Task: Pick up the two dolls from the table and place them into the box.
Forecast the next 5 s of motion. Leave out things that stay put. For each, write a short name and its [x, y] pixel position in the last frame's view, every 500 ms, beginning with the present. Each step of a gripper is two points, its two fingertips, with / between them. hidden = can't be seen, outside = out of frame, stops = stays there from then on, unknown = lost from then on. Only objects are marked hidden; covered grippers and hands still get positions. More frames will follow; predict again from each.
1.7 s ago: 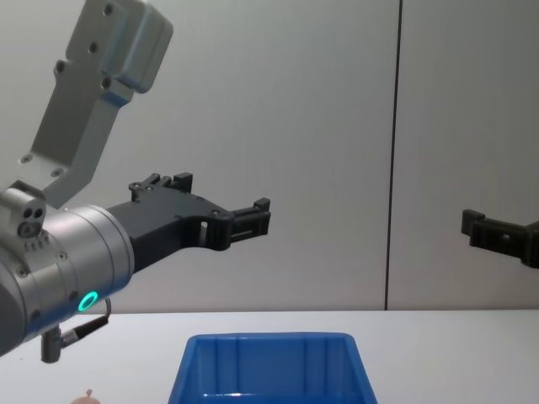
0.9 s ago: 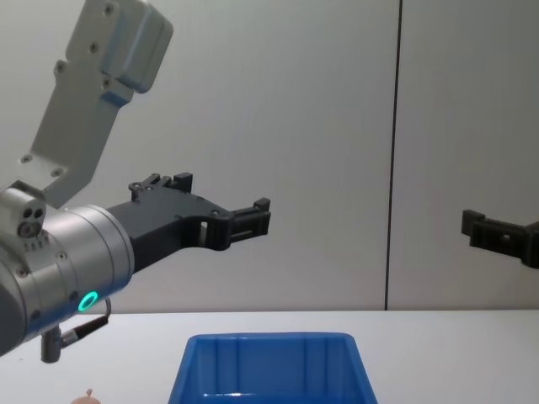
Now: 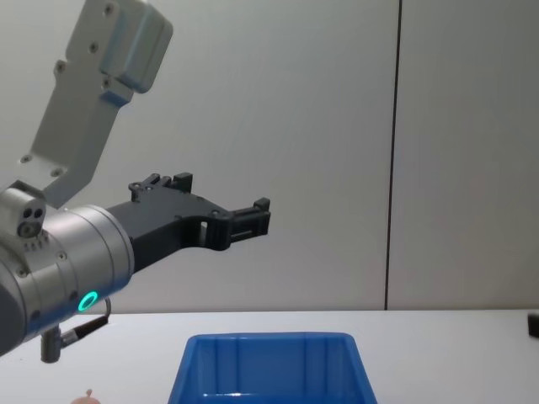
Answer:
right gripper: [534, 325]/[537, 298] outside outside outside outside outside [451, 322]/[494, 313] [418, 323]/[463, 308] [369, 326]/[418, 302] [319, 328]/[372, 295] [367, 344]/[421, 310]

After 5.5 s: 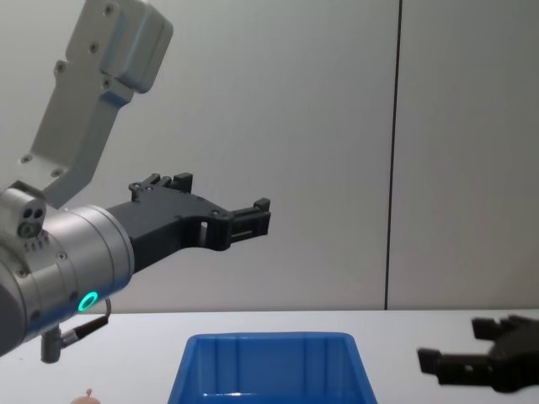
brown toy lion: hidden hidden hidden hidden hidden [432, 344] [344, 305] [230, 402] stops
left gripper: [264, 209]/[184, 183] [264, 209]/[184, 183] [264, 209]/[184, 183] [264, 209]/[184, 183] [264, 209]/[184, 183] [264, 209]/[184, 183] [264, 209]/[184, 183] [264, 209]/[184, 183] [263, 209]/[184, 183] [259, 211]/[179, 183] [203, 256]/[121, 225]
right gripper: [425, 360]/[480, 328] [450, 402]/[505, 379] outside outside outside [425, 367]/[477, 346] [359, 306]/[409, 282] [328, 321]/[378, 287] [368, 313]/[421, 279] [425, 315]/[478, 287] [441, 316]/[494, 289]

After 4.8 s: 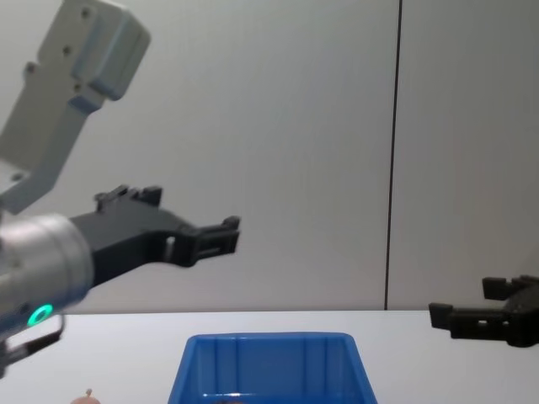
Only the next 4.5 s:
pink toy pig: [85, 402] [85, 402] hidden [85, 402] [85, 402] [79, 402] [87, 395] [128, 324] [206, 346] [291, 396]
left gripper: [233, 226]/[154, 196] [158, 300]/[72, 269] [111, 375]/[24, 347] [104, 399]/[19, 391] outside outside outside [149, 332]/[109, 321] [217, 287]/[166, 271] [302, 232]/[237, 209]
right gripper: [437, 316]/[490, 289] [446, 316]/[499, 290] stops

